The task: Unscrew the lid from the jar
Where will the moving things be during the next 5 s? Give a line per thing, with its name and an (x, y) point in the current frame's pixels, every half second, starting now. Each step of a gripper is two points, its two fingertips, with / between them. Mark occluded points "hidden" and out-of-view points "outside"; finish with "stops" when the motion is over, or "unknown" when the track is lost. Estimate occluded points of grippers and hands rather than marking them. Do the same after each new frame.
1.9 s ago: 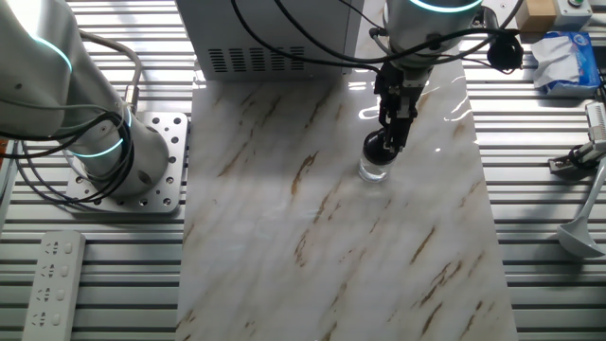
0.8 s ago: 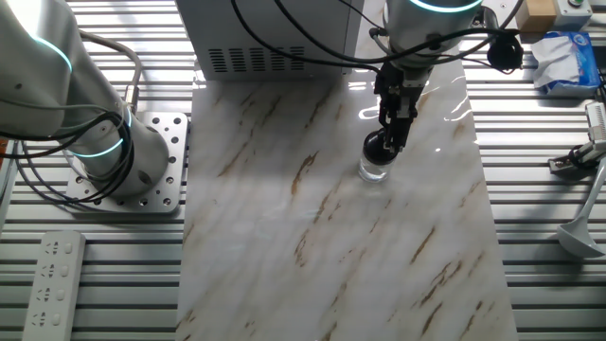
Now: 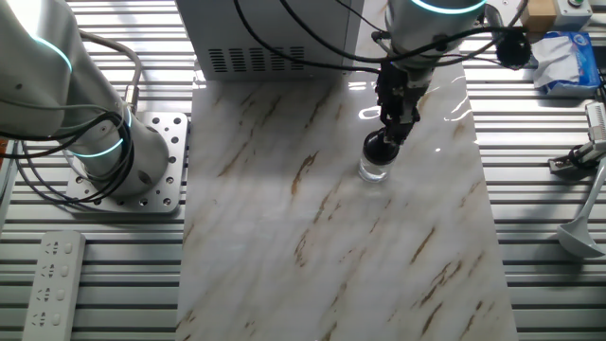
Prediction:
gripper: (382, 105)/(390, 139) (382, 117)/(389, 129) (385, 123)/(385, 123) (384, 120)/(388, 126) (380, 115)/(390, 131) (376, 105)/(397, 142) (373, 103)/(399, 149) (373, 113)/(395, 149) (371, 111)/(397, 155) (371, 122)/(392, 157) (368, 127)/(390, 161)

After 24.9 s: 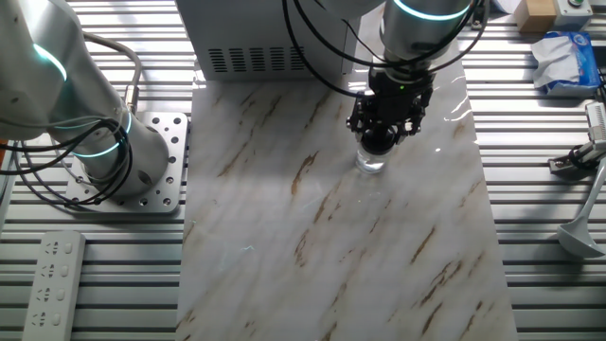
gripper: (363, 139)/(395, 141) (363, 139)/(395, 142) (363, 139)/(395, 142) (363, 139)/(395, 141) (362, 139)/(395, 141) (359, 137)/(400, 140) (360, 137)/(400, 143) (360, 137)/(400, 144) (359, 134)/(399, 141) (354, 131)/(405, 140) (355, 130)/(405, 140)

